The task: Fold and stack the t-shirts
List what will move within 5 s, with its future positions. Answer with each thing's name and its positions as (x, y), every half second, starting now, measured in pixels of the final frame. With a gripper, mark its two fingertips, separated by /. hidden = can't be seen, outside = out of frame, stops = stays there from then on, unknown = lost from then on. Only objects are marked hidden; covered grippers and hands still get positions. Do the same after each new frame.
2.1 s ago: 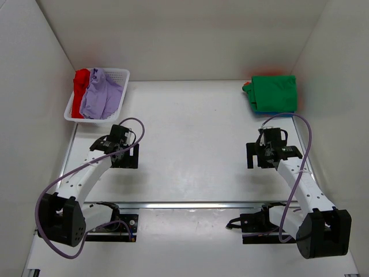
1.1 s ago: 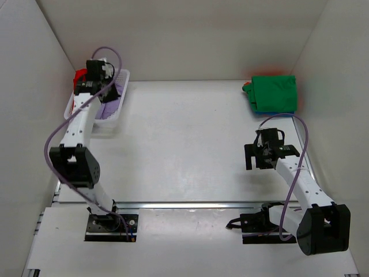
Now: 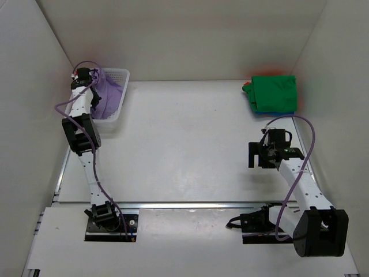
purple t-shirt: (101, 95) (107, 88) (185, 102) (181, 147) (180, 152) (180, 152) (183, 147) (196, 125) (209, 116) (199, 113) (192, 121)
robot's left gripper: (94, 106)/(94, 106) (104, 71)/(104, 71) (146, 54)/(146, 54) (137, 142)/(146, 138) (158, 164)/(167, 163) (163, 177)/(173, 175) (165, 176)/(165, 176) (136, 85)/(136, 85) (131, 83)/(131, 83) (127, 56)/(127, 56) (138, 114)/(138, 114)
robot's right gripper: (250, 164)/(271, 165) (250, 163)/(271, 163) (251, 160)/(273, 160) (241, 160)/(262, 160) (229, 162)/(248, 161) (228, 163)/(246, 164) (226, 159)/(227, 159) (258, 102)/(259, 103) (276, 87)/(278, 88) (263, 54)/(265, 54) (254, 107)/(256, 107)

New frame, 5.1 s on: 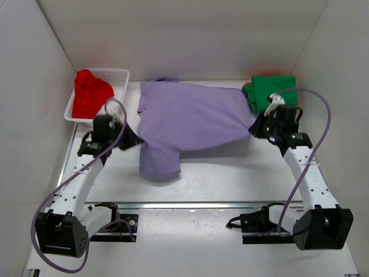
purple t-shirt: (190, 122) (193, 145) (193, 145) (192, 145) (192, 145) (192, 145) (193, 145) (193, 144) (193, 139) (193, 136) (193, 135)
robot's left gripper: (143, 140)/(143, 140) (141, 177)/(141, 177) (137, 166)/(137, 166) (133, 164)/(133, 164) (132, 164)/(132, 164) (132, 164)/(132, 164) (132, 166)/(132, 166) (131, 165)/(131, 165) (131, 156)/(131, 156) (134, 149)/(134, 149) (133, 144)/(133, 144)
robot's right gripper: (250, 129)/(251, 129) (248, 171)/(250, 171) (243, 169)/(248, 171) (249, 167)/(258, 171) (254, 173)/(263, 177) (258, 172)/(260, 173) (264, 173)/(265, 174) (264, 172)/(265, 172) (267, 156)/(268, 157) (266, 149)/(267, 150) (265, 145)/(267, 145)

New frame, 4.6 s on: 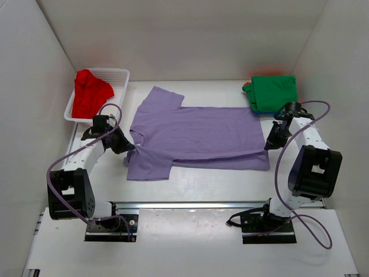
robot's left gripper: (133, 147)/(133, 147) (133, 144)/(133, 144) (125, 129)/(132, 122) (133, 167)/(144, 161) (132, 174)/(144, 169) (139, 156)/(139, 156) (142, 131)/(148, 128) (145, 108)/(153, 103) (144, 104)/(154, 100) (141, 97)/(152, 93) (150, 99)/(150, 99)
robot's right gripper: (266, 148)/(267, 149) (265, 144)/(266, 145) (265, 142)/(269, 144) (263, 144)/(268, 146) (261, 142)/(266, 144) (260, 141)/(265, 143) (259, 138)/(264, 141) (253, 131)/(262, 135) (247, 122)/(256, 126) (246, 119)/(256, 122) (251, 115)/(262, 119)

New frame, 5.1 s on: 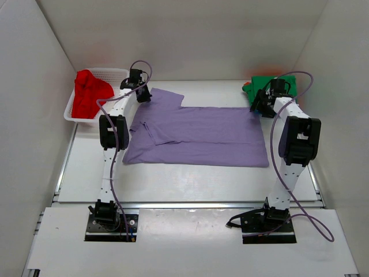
purple t-shirt: (194, 132) (194, 134) (195, 135) (195, 136) (195, 136) (194, 136) (196, 140) (197, 143) stops
robot's left gripper: (149, 100)/(149, 100) (142, 108)/(142, 108) (138, 103)/(138, 103) (133, 103)/(133, 103) (133, 104)/(133, 104) (133, 97)/(133, 97) (138, 114)/(138, 114) (137, 124)/(137, 124) (136, 132)/(136, 132) (130, 140)/(133, 139) (144, 140)/(146, 139)
robot's right gripper: (251, 111)/(262, 115) (241, 108)/(252, 112) (238, 104)/(249, 108) (238, 106)/(248, 108) (241, 105)/(243, 106) (243, 107)/(245, 107) (261, 117)/(263, 118) (258, 128)/(259, 129) (262, 133)/(263, 134) (265, 140)/(270, 143) (258, 128)/(259, 128)

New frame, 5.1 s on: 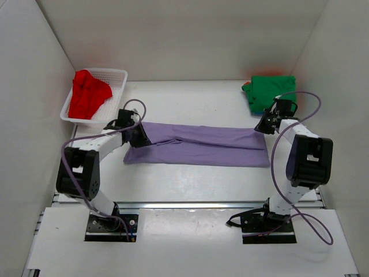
purple t-shirt: (197, 145) (203, 135) (190, 141) (188, 141) (188, 141) (188, 141) (188, 148) (189, 137) (189, 125) stops
robot's left gripper: (148, 144)/(150, 143) (164, 122)/(165, 121) (180, 107)/(180, 107) (172, 105)/(179, 99) (155, 173)/(166, 171) (164, 191)/(172, 188) (168, 200)/(168, 200) (170, 167)/(170, 167) (164, 123)/(167, 120) (165, 154)/(171, 148) (169, 158)/(174, 152)
robot's right gripper: (255, 128)/(257, 129) (249, 142)/(250, 143) (201, 181)/(202, 181) (195, 168)/(204, 170) (211, 175)/(221, 178) (204, 193)/(210, 195) (206, 207)/(208, 207) (208, 175)/(209, 175) (207, 126)/(212, 128) (209, 159)/(217, 163) (202, 151)/(209, 156)

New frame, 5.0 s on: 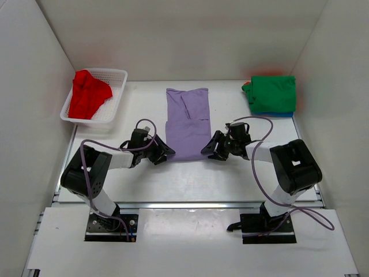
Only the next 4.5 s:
purple t-shirt: (188, 125) (188, 125) (191, 132) (195, 157) (196, 135) (196, 130) (199, 125) (228, 111) (257, 89) (274, 86)
robot's left gripper: (169, 158)/(174, 153) (169, 162)/(174, 156) (169, 166)/(169, 166) (165, 192)/(165, 192) (177, 116)/(177, 116) (166, 125)/(168, 120) (162, 137)/(164, 132) (165, 140)/(167, 136) (164, 141)/(166, 137) (164, 143)/(166, 139)
robot's right gripper: (202, 151)/(209, 156) (203, 150)/(209, 155) (209, 164)/(210, 165) (212, 196)/(213, 197) (217, 127)/(219, 129) (216, 129)/(224, 136) (207, 128)/(208, 129) (240, 108)/(242, 108) (265, 85)/(268, 84) (288, 84)/(291, 84)

